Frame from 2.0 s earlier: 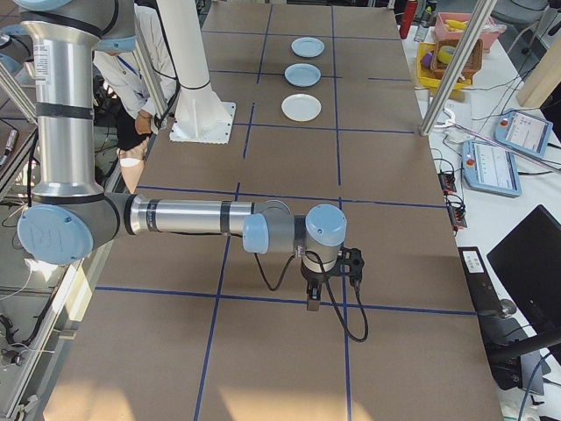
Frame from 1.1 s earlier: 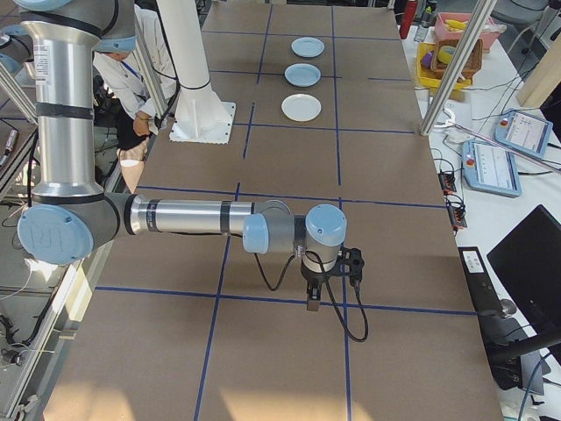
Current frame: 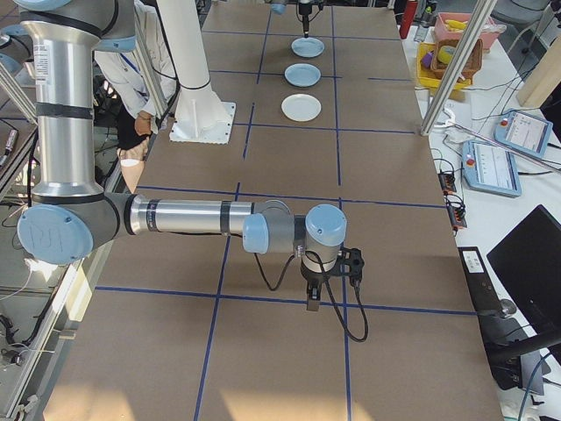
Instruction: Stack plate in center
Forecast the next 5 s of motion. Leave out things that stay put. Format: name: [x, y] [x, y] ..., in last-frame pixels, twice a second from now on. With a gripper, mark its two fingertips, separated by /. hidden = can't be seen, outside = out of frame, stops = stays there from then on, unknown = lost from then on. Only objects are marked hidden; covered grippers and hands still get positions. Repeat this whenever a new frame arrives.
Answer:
light blue plate: [308, 47] [306, 47] [303, 47] [303, 51] [305, 57] [307, 62] [305, 68] [302, 74] stops
left gripper: [306, 39]/[306, 36] [304, 39]/[304, 37] [302, 40]/[302, 38] [301, 44]/[302, 42] [301, 50]/[302, 47] [301, 55]/[302, 53] [299, 57]/[303, 56] [298, 58]/[305, 59] [297, 73]/[301, 72] [296, 88]/[296, 86] [296, 96]/[294, 93]

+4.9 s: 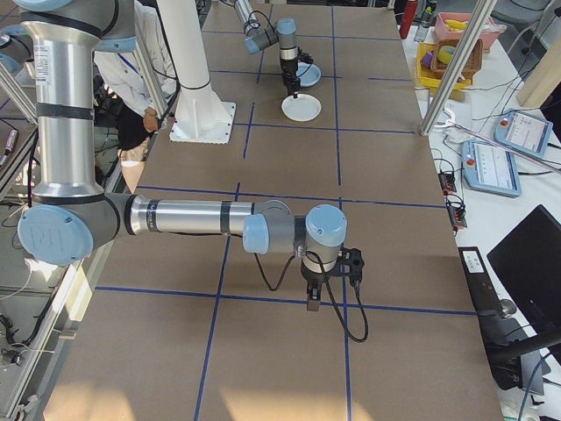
white plate: [301, 107] [303, 99] [305, 90] [307, 82] [306, 77] stops
left gripper: [295, 98]/[293, 96] [297, 90]/[296, 87] [299, 81]/[299, 79] [300, 74]/[301, 71] [300, 68]/[301, 66] [301, 62]/[301, 60] [303, 53]/[303, 51] [308, 42]/[304, 40] outside outside outside

